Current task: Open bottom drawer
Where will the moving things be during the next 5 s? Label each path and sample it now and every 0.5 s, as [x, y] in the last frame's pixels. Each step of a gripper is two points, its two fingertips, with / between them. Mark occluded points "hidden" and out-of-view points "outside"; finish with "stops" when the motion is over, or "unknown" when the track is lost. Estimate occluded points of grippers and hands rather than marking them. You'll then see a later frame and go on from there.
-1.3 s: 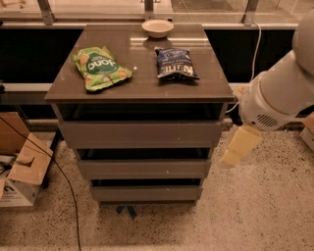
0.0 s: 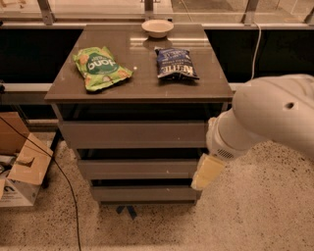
robot gripper with yellow fingers: [194, 188]/[210, 121] [190, 192]/[208, 131] [186, 197]/[206, 141] [180, 201]/[201, 147] [174, 205]/[197, 154] [170, 209]/[194, 160] [171, 213]/[193, 167] [172, 216]/[193, 174] [176, 220]/[193, 180] [178, 219]/[194, 182] [176, 219]/[192, 183]

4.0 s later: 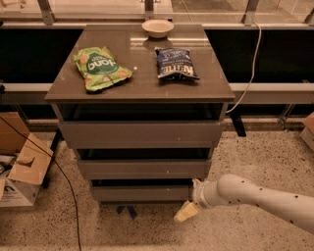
robot gripper with yellow fingers: [176, 220]/[193, 180] [178, 219]/[194, 182] [176, 219]/[192, 183] [172, 218]/[189, 184] [170, 216]/[186, 183] [168, 213]/[184, 182] [166, 211]/[181, 182] [163, 209]/[179, 181] [163, 206]/[174, 185] [165, 201]/[170, 191] [167, 201]/[169, 195]

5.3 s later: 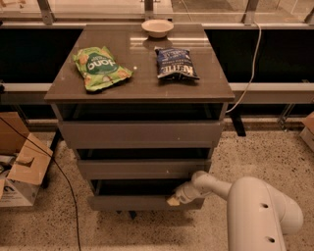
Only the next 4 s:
grey drawer: [146, 197] [146, 200] [146, 200] [146, 202] [146, 204] [146, 207] [146, 209] [146, 214] [146, 219]
robot gripper with yellow fingers: [168, 202]/[170, 197] [166, 212]/[171, 200] [161, 221]/[174, 192] [164, 225]/[175, 201] [168, 220]/[172, 211] [170, 226]/[174, 217] [171, 229]/[175, 219] [170, 240]/[177, 226] [169, 249]/[179, 233]

